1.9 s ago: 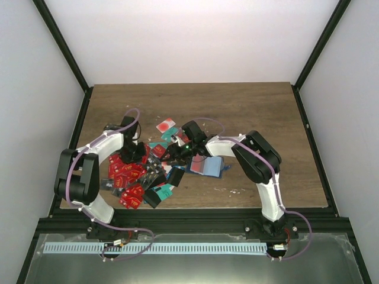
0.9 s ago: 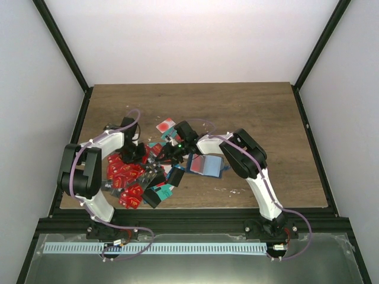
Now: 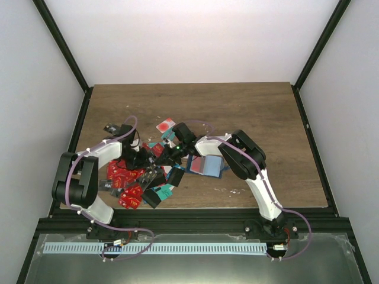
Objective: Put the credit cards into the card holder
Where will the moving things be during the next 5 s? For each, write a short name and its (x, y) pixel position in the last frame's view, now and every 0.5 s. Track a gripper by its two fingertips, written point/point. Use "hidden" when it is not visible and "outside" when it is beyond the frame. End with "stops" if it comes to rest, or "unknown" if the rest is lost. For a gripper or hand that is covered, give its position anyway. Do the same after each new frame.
black VIP card: (151, 159) (153, 157) (176, 138) (197, 127) (206, 121) (207, 120) (207, 122) (206, 129) (204, 140) (202, 156) (198, 164)
robot's left gripper: (149, 165)/(149, 165) (145, 159)/(147, 158) (157, 147)/(162, 144) (186, 133)/(190, 130) (198, 125)/(200, 123) (201, 123)/(201, 123) (202, 123)/(203, 123) (203, 125)/(203, 125) (201, 143)/(201, 143) (200, 155)/(200, 155) (198, 161)/(199, 161)
robot's right gripper: (156, 164)/(156, 165) (160, 163)/(160, 163) (180, 145)/(181, 145) (210, 134)/(210, 134) (211, 129)/(211, 129) (211, 130)/(211, 130) (211, 131)/(211, 131) (211, 131)/(211, 134) (216, 141)/(220, 144) (216, 151)/(220, 154) (217, 163)/(220, 165)

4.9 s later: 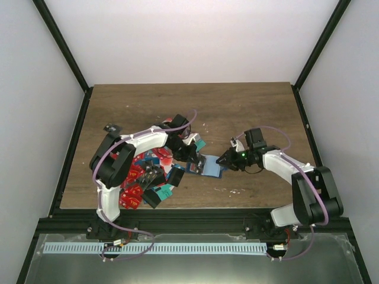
black VIP card: (198, 164) (202, 163) (204, 163) (207, 162) (209, 162) (212, 161) (213, 162) (213, 163) stops
robot's left gripper: (198, 162)/(198, 162) (200, 162)/(200, 162) (202, 162)/(202, 162) (204, 161)/(204, 161) (207, 159)/(207, 159) (210, 158)/(210, 158) (210, 159)/(210, 159) (210, 160)/(210, 160) (212, 160)/(212, 160) stops
robot's right gripper: (217, 162)/(220, 163) (219, 169)/(220, 169) (218, 169)/(219, 169) (221, 168)/(221, 168) (223, 168)/(223, 168) (223, 168)/(224, 168) (226, 167)/(228, 167) (229, 169)/(230, 169) (228, 172)/(229, 172) stops

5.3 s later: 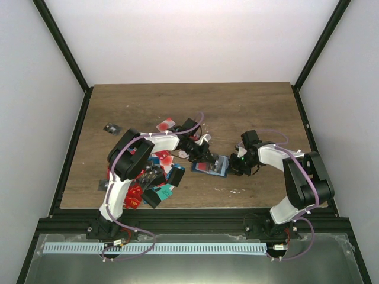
robot's left gripper: (214, 162)/(214, 162) (214, 163)/(214, 163) (212, 165)/(216, 163) (207, 165)/(219, 162) (202, 161)/(212, 159) (203, 162)/(203, 162) stops
robot's right gripper: (226, 172)/(227, 172) (226, 172)/(226, 172) (226, 172)/(226, 172) (226, 172)/(226, 172) (225, 169)/(225, 169) (219, 163)/(219, 163) (217, 162)/(217, 163) (218, 163)/(220, 164) stops

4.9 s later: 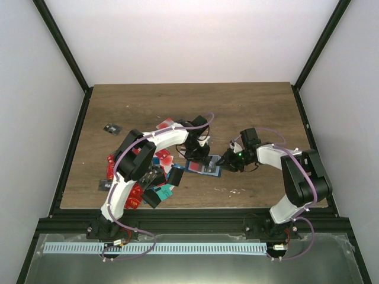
robot's left gripper: (205, 164)/(205, 164) (205, 164)/(205, 164) (205, 164)/(205, 164) (205, 163)/(205, 163) (194, 146)/(195, 146) (177, 152)/(180, 152) (179, 158)/(184, 157) (165, 166)/(174, 166) (165, 170)/(175, 171) (168, 171)/(178, 171) (169, 180)/(177, 178)
robot's right gripper: (217, 164)/(220, 166) (215, 163)/(218, 165) (213, 162)/(216, 164) (210, 160)/(213, 162) (202, 156)/(206, 159) (189, 153)/(194, 156) (201, 158)/(207, 160) (187, 173)/(193, 176) (177, 181)/(184, 185) (173, 179)/(178, 184) (175, 182)/(179, 186)

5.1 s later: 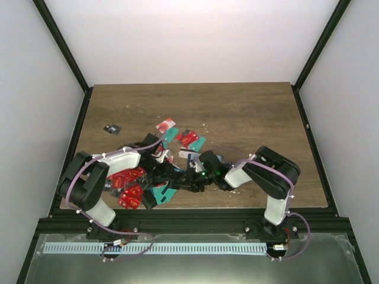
teal card with black stripe: (169, 189) (171, 190) (173, 189) (172, 180) (170, 165) (167, 161) (163, 156) (155, 157) (144, 157) (143, 153) (168, 137)
plain black card: (175, 180) (176, 179) (176, 178) (174, 167) (171, 152) (167, 147) (163, 143) (155, 144) (151, 152) (147, 158) (145, 160)
robot's left gripper: (169, 181)/(177, 179) (170, 183)/(177, 180) (170, 182)/(177, 180) (168, 175)/(175, 173) (155, 159)/(164, 156) (159, 162)/(163, 159) (161, 159)/(162, 159) (152, 161)/(152, 161) (133, 172)/(133, 172) (142, 154)/(143, 154) (169, 139)/(169, 139)
robot's right gripper: (175, 182)/(180, 186) (175, 181)/(178, 184) (175, 183)/(177, 184) (174, 180)/(175, 181) (172, 158)/(172, 158) (168, 152)/(168, 152) (166, 149)/(166, 150) (157, 150)/(158, 151) (147, 160)/(152, 164) (163, 150)/(170, 153) (182, 140)/(186, 143)

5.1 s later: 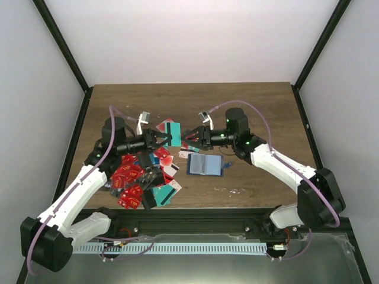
teal card with black stripe: (173, 134) (180, 134) (191, 137) (213, 143) (217, 157) (213, 162) (210, 160) (208, 161) (206, 162) (205, 164) (204, 164)
robot's left gripper: (172, 138)/(172, 138) (178, 138)/(178, 138) (177, 146)/(181, 143) (171, 148)/(179, 145) (172, 151)/(180, 150) (178, 156)/(181, 156) (182, 161)/(185, 161) (183, 163)/(187, 163) (186, 164)/(189, 164) (188, 165)/(190, 165) (188, 167)/(190, 166)
robot's right gripper: (182, 138)/(185, 141) (183, 136)/(183, 136) (193, 141)/(193, 141) (218, 145)/(218, 145) (220, 159)/(220, 159) (213, 164)/(213, 164) (211, 161)/(211, 161) (209, 162)/(209, 162) (207, 164)/(207, 164) (205, 165)/(205, 165) (203, 166)/(203, 166)

